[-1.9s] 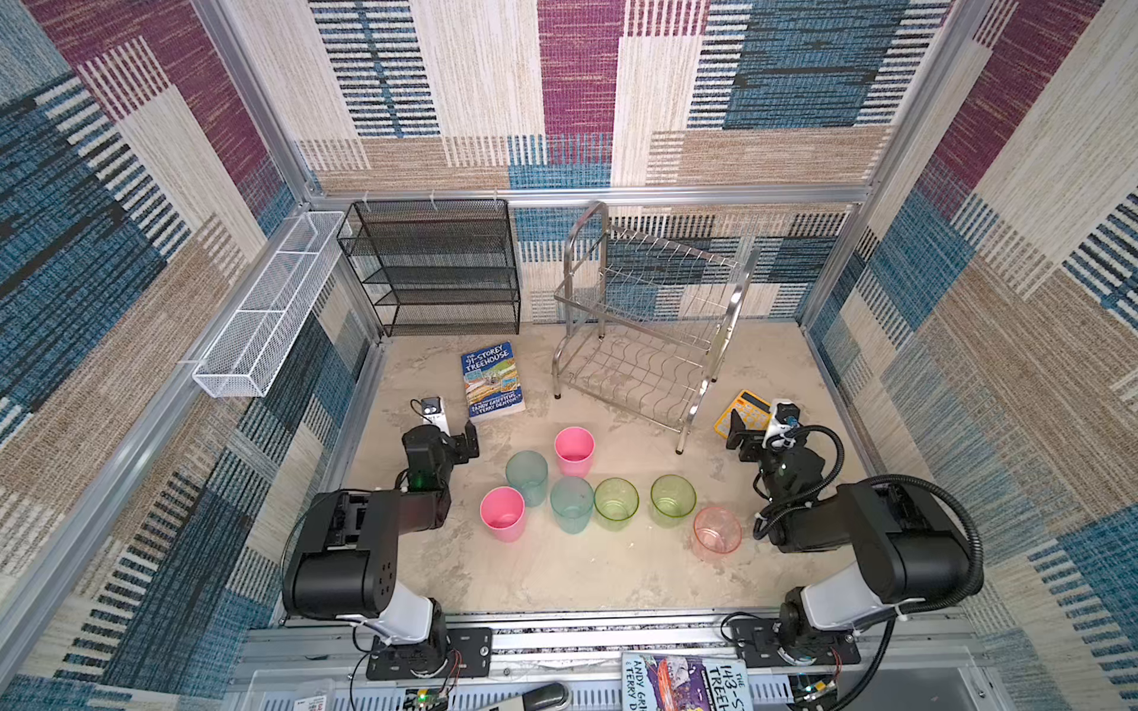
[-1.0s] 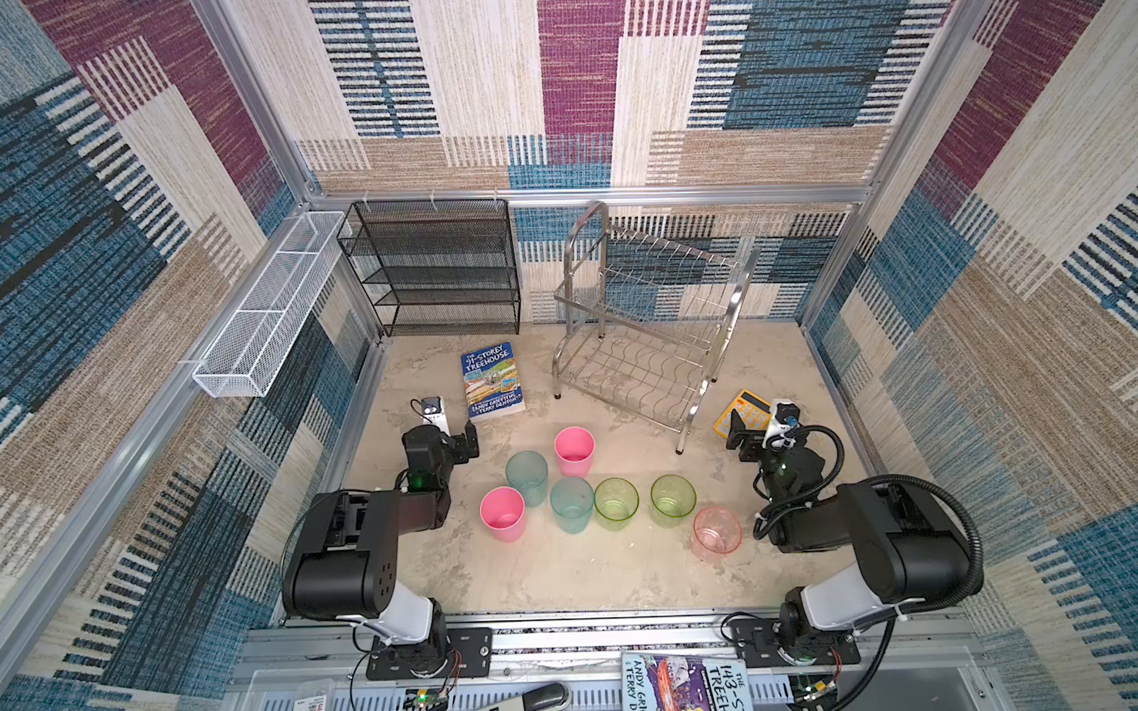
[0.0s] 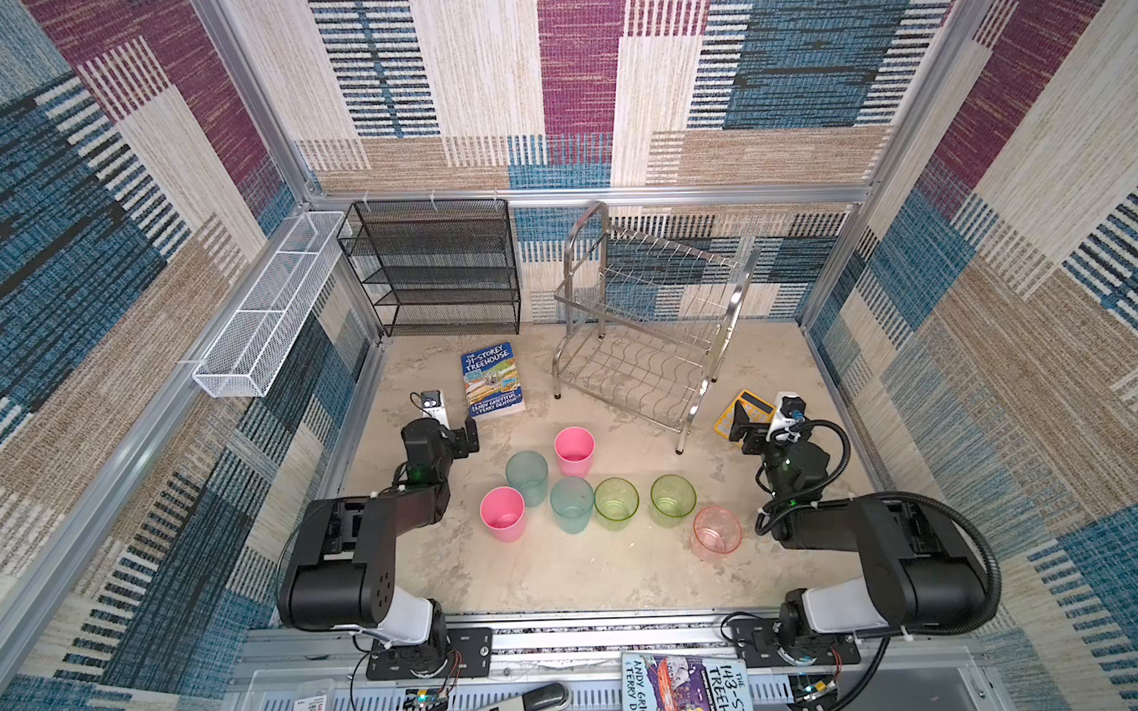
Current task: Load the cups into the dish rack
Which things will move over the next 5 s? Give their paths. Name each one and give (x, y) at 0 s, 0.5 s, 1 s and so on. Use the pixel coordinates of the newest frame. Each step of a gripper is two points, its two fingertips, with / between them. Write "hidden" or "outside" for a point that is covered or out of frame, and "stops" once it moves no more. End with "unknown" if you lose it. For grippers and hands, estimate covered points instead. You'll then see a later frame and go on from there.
robot's left gripper: (425, 423)/(469, 418) (409, 399)/(453, 388) (432, 412)/(472, 403) (466, 420)/(504, 415) (475, 423)/(513, 420) (480, 428)/(517, 426) (497, 431)/(532, 432) (529, 424)/(559, 432) (547, 423)/(570, 432) (556, 435)/(572, 442) (566, 436)/(567, 437)
robot's right gripper: (739, 403)/(786, 405) (767, 372)/(812, 389) (754, 394)/(794, 413) (705, 397)/(742, 400) (702, 372)/(728, 374) (711, 347)/(732, 349) (719, 368)/(748, 376) (712, 405)/(741, 413) (695, 417)/(722, 422) stops

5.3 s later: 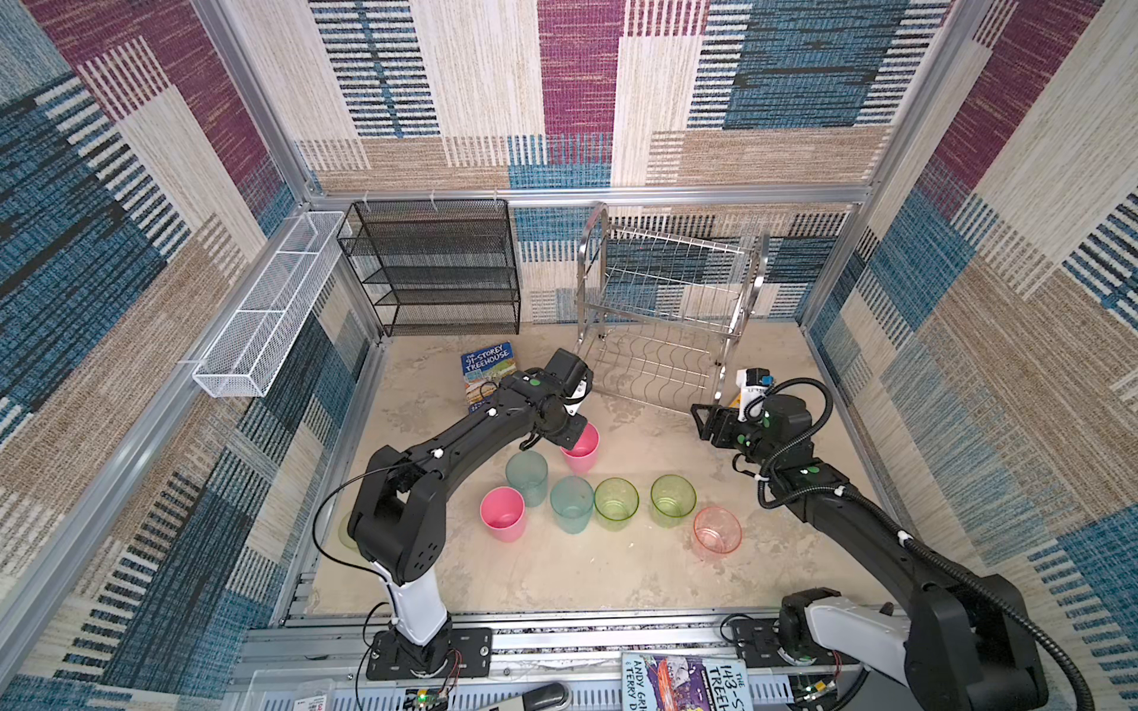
opaque pink cup: (580, 446) (571, 426) (563, 408) (560, 400) (565, 395) (577, 388) (588, 382) (596, 379) (599, 378) (612, 372) (626, 368)
robot's left gripper: (565, 432)/(567, 433) (556, 411)/(558, 412) (540, 407)/(542, 407) (538, 405)/(540, 404) (543, 398)/(544, 398) (561, 391)/(562, 390) (567, 384)/(569, 384) (579, 382)/(580, 381) (575, 380)/(588, 377) (546, 391)/(568, 383) (513, 405)/(542, 397)
robot's right gripper: (692, 408)/(718, 411) (671, 400)/(698, 401) (630, 396)/(655, 403) (617, 402)/(632, 422) (622, 386)/(625, 414) (610, 369)/(610, 399) (603, 362)/(603, 395) (602, 358)/(600, 391) (600, 358)/(600, 387) (613, 356)/(626, 374) (617, 360)/(641, 366)

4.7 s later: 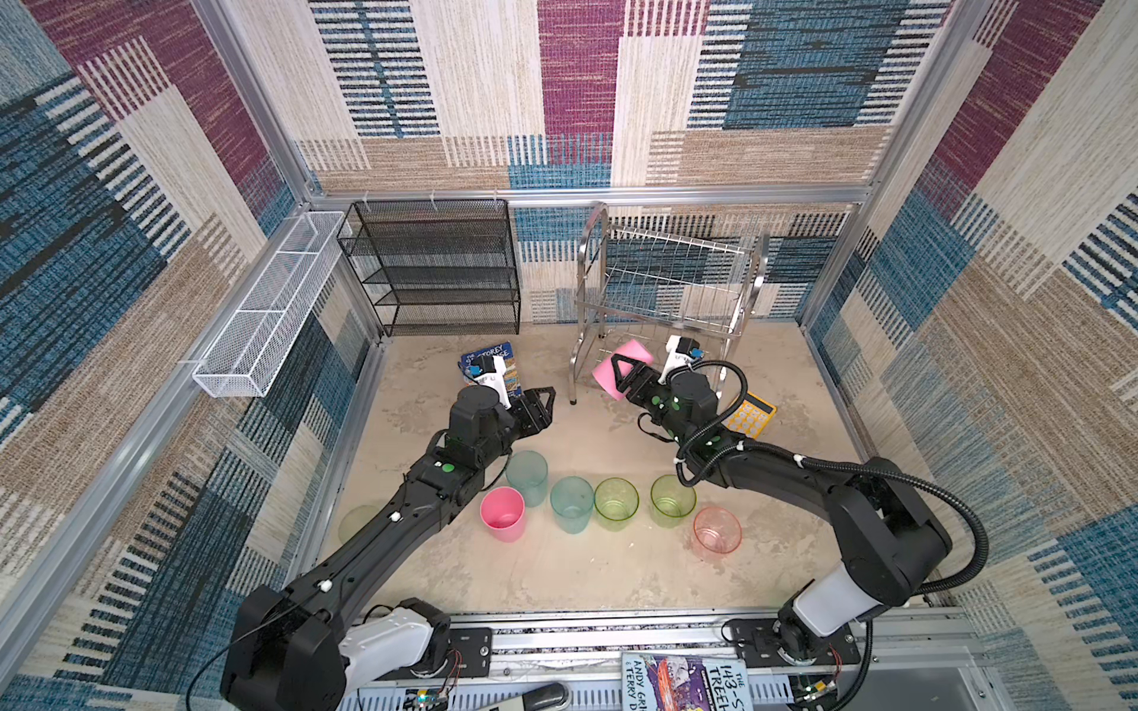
opaque pink cup: (622, 368) (630, 368) (633, 367) (644, 363) (661, 358) (674, 355) (686, 354) stops
robot's left gripper: (528, 399)/(553, 391) (501, 408)/(533, 402) (486, 412)/(520, 409) (478, 415)/(512, 410) stops
robot's right gripper: (615, 357)/(636, 368) (618, 360)/(644, 364) (616, 359)/(646, 360) (628, 358)/(659, 358) (647, 351)/(678, 353) (662, 341)/(692, 347) (675, 341)/(705, 349) (682, 338)/(712, 348) (683, 336)/(715, 347) (678, 338)/(715, 349) (669, 343)/(708, 352)

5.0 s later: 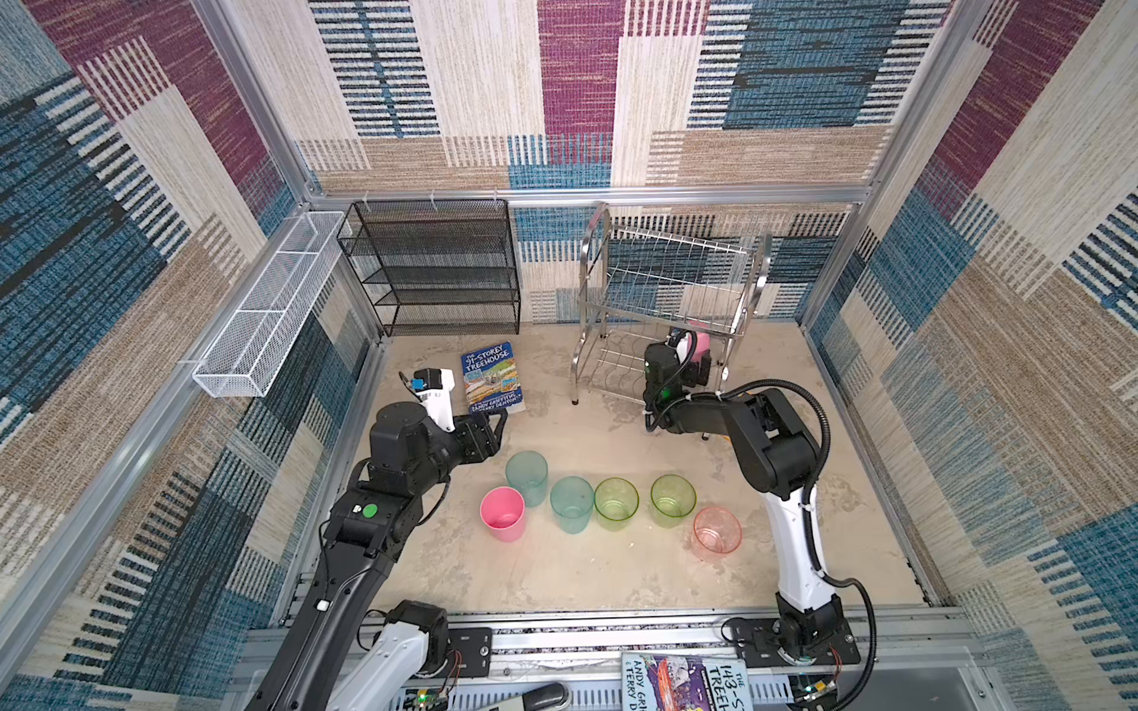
robot's left gripper: (476, 417)/(506, 412) (475, 417)/(504, 412) (475, 419)/(505, 414) (474, 420)/(503, 413) (479, 422)/(508, 415) (485, 434)/(517, 430) (480, 444)/(516, 446) stops
robot's right gripper: (669, 343)/(708, 352) (673, 347)/(712, 356) (668, 359)/(709, 368) (661, 368)/(704, 375) (636, 384)/(679, 384) (616, 417)/(649, 406) (586, 438)/(607, 421) (576, 463)/(591, 446) (577, 474)/(590, 456) (576, 484)/(588, 466) (575, 484)/(583, 473)

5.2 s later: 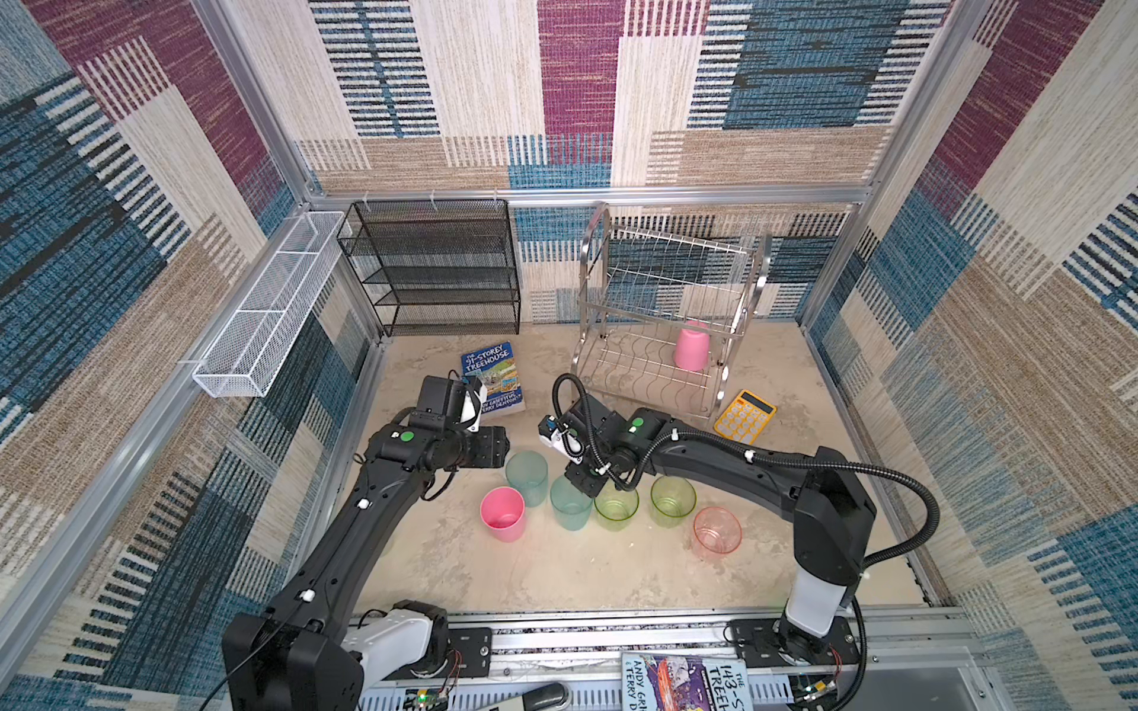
translucent teal cup: (571, 501) (568, 500) (562, 496) (573, 485) (571, 455) (568, 423) (570, 400) (562, 380) (542, 375) (528, 377) (518, 379)
robot's left gripper: (475, 446)/(509, 446) (474, 446)/(507, 445) (475, 445)/(508, 445) (473, 444)/(507, 444) (474, 442)/(510, 442) (474, 435)/(510, 433) (487, 401)/(514, 381) (494, 390)/(512, 351) (512, 386)/(521, 340) (515, 385)/(522, 339) (517, 391)/(522, 349)
robot's right gripper: (572, 480)/(578, 471) (571, 479)/(573, 475) (571, 477)/(573, 475) (579, 468)/(581, 466) (591, 440)/(592, 438) (578, 400)/(580, 398) (589, 383)/(591, 382) (589, 375)/(592, 373) (570, 373)/(573, 371) (552, 368)/(554, 366) (537, 371)/(539, 368)

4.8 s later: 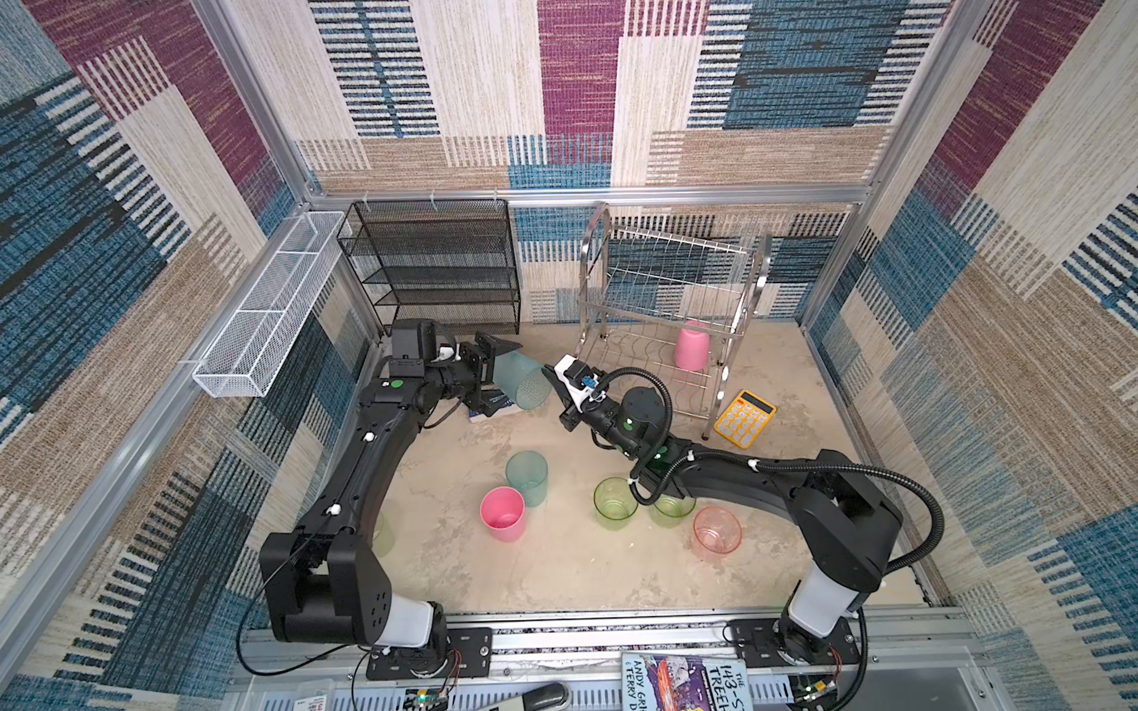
translucent teal cup: (521, 379) (514, 380) (514, 380) (511, 382) (537, 387) (579, 391) (608, 390) (622, 383) (633, 373) (643, 367) (654, 362)
robot's left gripper: (515, 390)/(521, 346) (518, 387)/(521, 351) (517, 387)/(520, 352) (510, 383)/(517, 352) (530, 384)/(550, 363) (576, 385)/(602, 382) (604, 378)/(634, 385) (614, 366)/(644, 378) (627, 356)/(657, 369) (638, 349)/(667, 362) (647, 343)/(675, 357)
robot's right gripper: (543, 370)/(545, 367) (535, 369)/(537, 367) (533, 373)/(538, 367) (538, 384)/(556, 365) (585, 409)/(606, 397) (641, 426)/(664, 423) (670, 424)/(693, 423) (686, 421)/(709, 422) (689, 422)/(712, 423) (682, 422)/(705, 419) (683, 420)/(708, 414)

